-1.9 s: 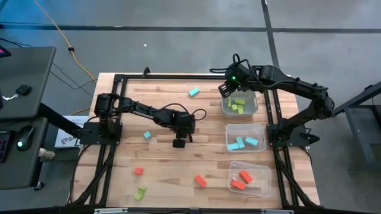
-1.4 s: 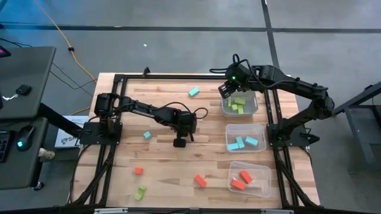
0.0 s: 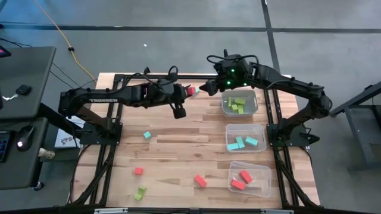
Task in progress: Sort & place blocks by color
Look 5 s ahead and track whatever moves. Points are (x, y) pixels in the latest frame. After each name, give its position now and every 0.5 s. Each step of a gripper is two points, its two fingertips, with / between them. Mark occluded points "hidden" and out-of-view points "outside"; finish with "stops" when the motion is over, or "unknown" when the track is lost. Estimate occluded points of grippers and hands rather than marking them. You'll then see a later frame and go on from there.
robot's left gripper: (191, 93)/(191, 93) (190, 96)/(191, 97) (192, 98)/(193, 98) (192, 97)/(192, 98) (192, 97)/(192, 98) (190, 93)/(191, 99) (188, 91)/(189, 97) (189, 98)/(191, 104) (186, 116)/(189, 121) (183, 133)/(185, 138) (171, 142)/(174, 147)
robot's right gripper: (200, 88)/(205, 85) (193, 93)/(199, 91) (190, 97)/(196, 95) (190, 96)/(194, 95) (190, 96)/(193, 95) (200, 107)/(204, 105) (215, 129)/(218, 126) (228, 152)/(230, 148) (238, 169)/(240, 164) (237, 175)/(240, 172) (238, 174)/(241, 170)

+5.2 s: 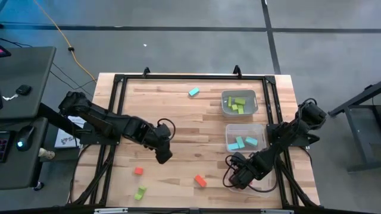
robot's left gripper: (164, 144)/(167, 149) (164, 145)/(167, 149) (161, 144)/(164, 149) (147, 147)/(152, 153) (131, 166)/(137, 172) (126, 185)/(132, 190) (132, 198)/(139, 201) (134, 195)/(141, 198) (133, 195)/(140, 198) (135, 194)/(140, 197) (135, 194)/(138, 196)
robot's right gripper: (237, 174)/(240, 171) (236, 174)/(240, 169) (237, 178)/(242, 172) (235, 176)/(241, 170) (233, 172)/(239, 167) (230, 168)/(236, 164) (228, 164)/(234, 160) (227, 165)/(234, 161) (236, 174)/(242, 169) (241, 177)/(247, 172) (242, 178)/(248, 173)

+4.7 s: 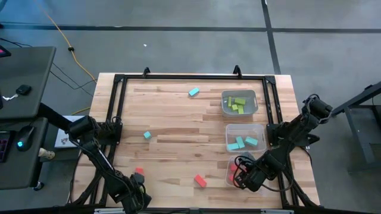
green arch block: hidden hidden hidden (143, 192) (143, 192) (143, 192) (143, 193) (145, 192) (146, 191) (157, 181) (177, 166)
robot's left gripper: (136, 194)/(139, 197) (134, 194)/(137, 197) (134, 192)/(139, 198) (135, 191)/(139, 197) (136, 192)/(138, 195) (137, 194)/(138, 195) (137, 194)/(138, 195) (137, 193)/(138, 195) (139, 193)/(140, 194) (153, 185)/(154, 187) (174, 170)/(174, 171)
robot's right gripper: (242, 178)/(248, 173) (242, 178)/(248, 173) (242, 178)/(248, 173) (242, 178)/(248, 173) (242, 178)/(248, 173) (248, 183)/(254, 178) (258, 185)/(265, 180) (262, 178)/(269, 174) (262, 178)/(269, 173) (247, 178)/(253, 174) (232, 163)/(236, 157)

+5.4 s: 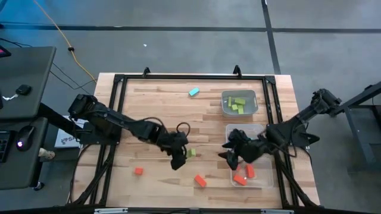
green arch block: (190, 153) (194, 143) (202, 128) (203, 126) (204, 125) (204, 121) (207, 115) (212, 112) hidden hidden hidden
robot's left gripper: (185, 157)/(186, 158) (190, 146)/(190, 147) (199, 131)/(199, 133) (200, 129)/(201, 131) (202, 128)/(202, 129) (202, 125)/(202, 127) (201, 114)/(202, 119) (199, 104)/(201, 108) stops
robot's right gripper: (219, 154)/(223, 147) (208, 142)/(210, 132) (206, 135)/(207, 124) (204, 130)/(205, 120) (204, 127)/(205, 121) (204, 125)/(205, 120) (204, 118)/(206, 114) (220, 109)/(222, 106) (238, 99)/(241, 97) (242, 101)/(246, 99) (243, 107)/(247, 105)

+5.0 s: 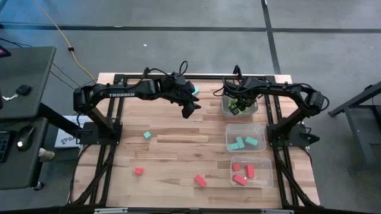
robot's left gripper: (199, 102)/(201, 107) (199, 101)/(200, 106) (193, 98)/(195, 102) (187, 93)/(191, 98) (186, 86)/(191, 91) (183, 85)/(187, 90) (157, 100)/(162, 106) (147, 121)/(151, 127) (142, 130)/(145, 136) (143, 134)/(147, 141) (145, 134)/(149, 141)
robot's right gripper: (243, 107)/(247, 105) (242, 110)/(246, 107) (243, 112)/(249, 106) (239, 107)/(246, 102) (230, 89)/(237, 84) (216, 71)/(223, 65) (214, 66)/(220, 60) stops

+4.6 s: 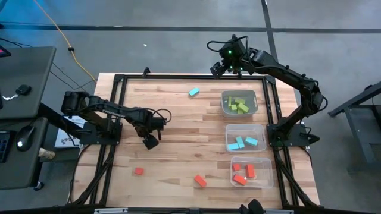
light blue cube: hidden hidden hidden hidden hidden hidden (174, 112) (181, 93) (182, 82) (182, 79) (184, 78)
robot's left gripper: (144, 135)/(148, 142) (146, 134)/(149, 140) (146, 136)/(148, 139) (147, 137)/(147, 137) (150, 133)/(150, 133) (157, 126)/(157, 126) (174, 116)/(174, 116) (182, 98)/(182, 98) (183, 85)/(183, 85) (185, 83)/(185, 83) (186, 81)/(186, 81)
robot's right gripper: (214, 67)/(221, 62) (214, 67)/(221, 62) (214, 67)/(221, 62) (214, 67)/(221, 62) (209, 73)/(216, 69) (202, 81)/(208, 77) (194, 89)/(198, 85) (187, 87)/(189, 83) (186, 84)/(188, 83) (185, 80)/(186, 80) (185, 78)/(186, 78)

